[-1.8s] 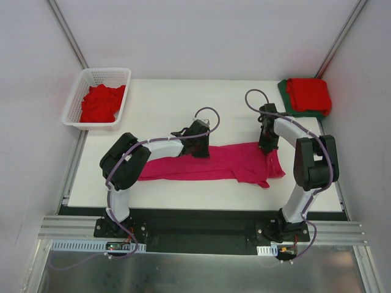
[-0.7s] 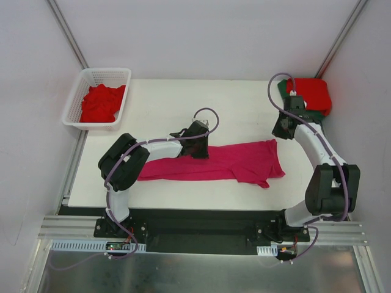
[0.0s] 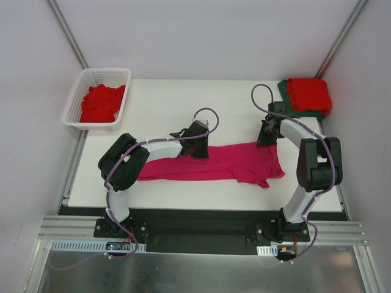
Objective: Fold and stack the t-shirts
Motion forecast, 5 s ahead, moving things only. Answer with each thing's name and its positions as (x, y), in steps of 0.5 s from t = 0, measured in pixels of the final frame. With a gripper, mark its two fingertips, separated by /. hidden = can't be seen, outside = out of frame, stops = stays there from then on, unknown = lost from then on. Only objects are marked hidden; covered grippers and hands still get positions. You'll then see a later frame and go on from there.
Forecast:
robot's left gripper: (208, 157)/(208, 157) (208, 157)/(208, 157) (205, 157)/(206, 157) (205, 156)/(205, 156) (204, 157)/(205, 157) (204, 157)/(205, 157) (204, 156)/(206, 156) (232, 163)/(240, 166) (222, 189)/(229, 192) (232, 184)/(238, 187) (236, 184)/(241, 186)
robot's right gripper: (259, 146)/(259, 146) (264, 145)/(264, 145) (272, 145)/(272, 145) (279, 148)/(279, 148) (286, 138)/(286, 138) (265, 152)/(265, 152) (260, 171)/(267, 172) (271, 176)/(277, 178) (276, 175)/(284, 180) (264, 181)/(271, 187) (267, 183)/(273, 188)

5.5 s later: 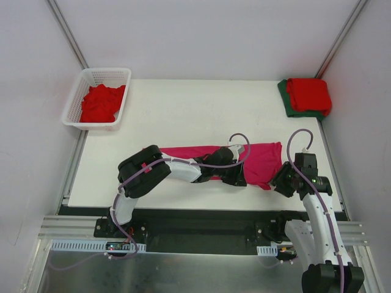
robot's left gripper: (241, 183)/(246, 184) (242, 182)/(245, 182) (242, 180)/(242, 180) (241, 177)/(241, 177) (248, 171)/(248, 171) (247, 173)/(247, 173) (236, 169)/(236, 169) (233, 167)/(234, 167) stops
robot's right gripper: (269, 183)/(275, 188) (269, 184)/(276, 189) (269, 184)/(276, 189) (269, 184)/(276, 189) (269, 184)/(276, 190) (269, 185)/(276, 191) (268, 185)/(276, 191) (267, 184)/(274, 190) (257, 182)/(264, 188) (250, 182)/(257, 187) (248, 185)/(255, 189)

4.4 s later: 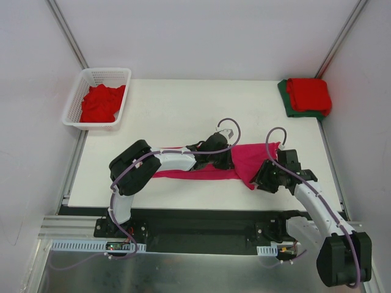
robot's left gripper: (234, 167)/(234, 167) (233, 166)/(233, 167) (232, 166)/(233, 166) (232, 166)/(233, 166) (232, 169)/(232, 169) (233, 170)/(233, 170) (235, 174)/(236, 174) (236, 176)/(236, 176) (235, 173)/(235, 173) (233, 168)/(233, 168) (233, 168)/(233, 168)
robot's right gripper: (250, 182)/(257, 187) (248, 185)/(255, 189) (248, 185)/(254, 188) (251, 186)/(251, 186) (257, 173)/(257, 173) (260, 174)/(260, 174) (267, 167)/(267, 167) (266, 163)/(266, 163) (263, 158)/(263, 158) (262, 154)/(262, 154) (260, 154)/(260, 154)

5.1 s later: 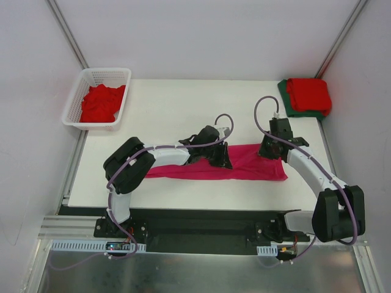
robot's left gripper: (232, 167)/(232, 167) (229, 163)/(230, 163) (224, 160)/(235, 160) (222, 161)/(233, 161) (227, 156)/(235, 157) (242, 163)/(242, 163) (242, 163)/(242, 163) (244, 157)/(244, 157) (238, 149)/(238, 149) (230, 144)/(230, 144) (238, 161)/(238, 161)
robot's right gripper: (259, 154)/(259, 154) (256, 149)/(256, 149) (250, 145)/(257, 147) (256, 148)/(256, 148) (256, 159)/(256, 159) stops

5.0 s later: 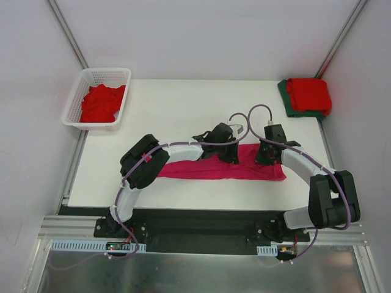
robot's left gripper: (238, 162)/(238, 162) (235, 158)/(235, 158) (223, 141)/(223, 141) (243, 159)/(244, 159) (241, 166)/(241, 166) (240, 167)/(240, 168) (238, 164)/(238, 164) (227, 152)/(227, 152) (217, 146)/(218, 146) (212, 141)/(212, 141) (229, 162)/(229, 162)
robot's right gripper: (256, 162)/(256, 162) (256, 162)/(256, 162) (256, 162)/(256, 162) (256, 163)/(256, 163) (256, 164)/(256, 164) (256, 165)/(256, 165) (256, 165)/(256, 165) (256, 165)/(256, 165) (256, 165)/(256, 165) (257, 159)/(259, 160) (264, 155)/(264, 155)

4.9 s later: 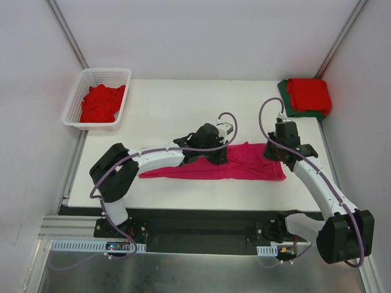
robot's left gripper: (228, 161)/(228, 161) (235, 162)/(235, 162) (230, 159)/(230, 159) (220, 150)/(220, 150) (218, 151)/(229, 156) (224, 163)/(227, 164) (224, 167)/(226, 168) (226, 166)/(228, 166) (229, 162)/(231, 163) (228, 163)/(232, 165) (228, 164)/(233, 166)
robot's right gripper: (264, 154)/(264, 154) (265, 163)/(265, 163) (264, 164)/(264, 164) (263, 164)/(263, 164) (258, 163)/(263, 165) (263, 150)/(269, 153) (261, 152)/(267, 155) (260, 156)/(266, 158) stops

